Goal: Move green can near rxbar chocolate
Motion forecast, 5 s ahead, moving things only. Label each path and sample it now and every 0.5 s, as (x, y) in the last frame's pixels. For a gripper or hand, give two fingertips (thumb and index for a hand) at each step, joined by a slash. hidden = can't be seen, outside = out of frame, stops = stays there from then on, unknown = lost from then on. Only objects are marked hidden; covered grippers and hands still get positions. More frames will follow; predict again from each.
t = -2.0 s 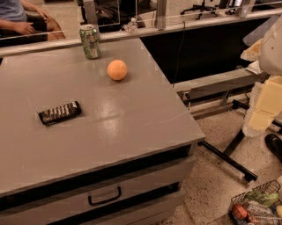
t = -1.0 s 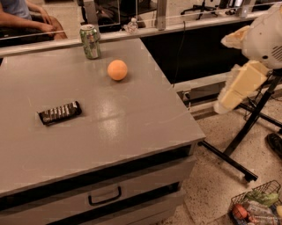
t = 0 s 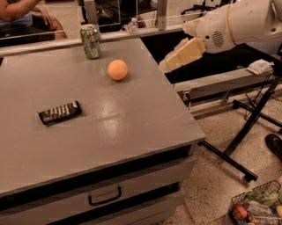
robot gripper: (162, 68)/(182, 27) (157, 64)/(178, 25) (152, 60)/(174, 22) (142, 55)/(163, 22) (131, 51)/(152, 21) (116, 52)/(138, 24) (103, 54)/(124, 27) (97, 52)/(117, 28) (92, 49)/(112, 28) (88, 48)/(107, 28) (82, 50)/(100, 29)
human hand on the left: outside outside (60, 13)/(63, 19) (59, 19)/(63, 24) (58, 25)/(63, 29) (55, 27)/(62, 35) (56, 21)/(60, 29) (56, 27)/(61, 34) stops
human hand on the right: (46, 23)/(52, 25) (50, 18)/(58, 19) (55, 13)/(64, 13) (53, 15)/(61, 13) (51, 17)/(59, 14) (49, 20)/(54, 20) (45, 18)/(51, 20) (45, 20)/(51, 22) stops

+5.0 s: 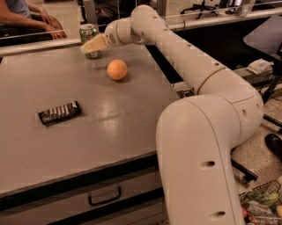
green soda can: (90, 42) (90, 42) (90, 42) (87, 42) (90, 36) (104, 31) (109, 34) (104, 32) (94, 35) (83, 42) (76, 52)
robot gripper: (82, 50)/(100, 29) (78, 50)/(96, 29) (74, 48)/(91, 28) (76, 44)/(86, 32) (82, 36)/(89, 27) (95, 31)/(102, 20) (102, 35)/(108, 22) (98, 35)/(103, 19) (88, 38)/(93, 21) (76, 44)/(81, 27) (69, 54)/(74, 37)
human hand on the left: (56, 29)/(62, 36) (56, 29)/(62, 36) (56, 29)/(62, 36) (53, 19)/(55, 28) (45, 32)/(48, 40) (53, 29)/(57, 36) (59, 23)/(65, 28) (58, 28)/(61, 35) (57, 17)/(60, 23) (55, 6)/(57, 10) outside
human hand on the right: (45, 21)/(52, 23) (45, 21)/(52, 23) (45, 21)/(52, 23) (48, 17)/(56, 16) (45, 23)/(51, 25) (45, 21)/(51, 24) (45, 18)/(50, 19) (44, 20)/(50, 22) (48, 13)/(55, 15) (50, 9)/(58, 9) (47, 12)/(54, 12)

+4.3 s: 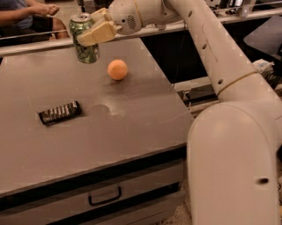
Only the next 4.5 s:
green soda can: (85, 38) (78, 48) (72, 59) (68, 67) (69, 73) (68, 78) (67, 83) stops
robot gripper: (78, 40)/(83, 24) (71, 51)/(77, 34) (64, 61)/(70, 44) (60, 70)/(66, 53) (60, 76)/(66, 58) (60, 82)/(65, 63) (60, 88)/(64, 68) (71, 95)/(77, 56) (90, 92)/(102, 46) (106, 87)/(124, 40)
human hand on the right: (51, 7)/(59, 8) (48, 11)/(55, 11) (45, 14)/(51, 14) (42, 16)/(48, 15) outside outside outside outside outside outside

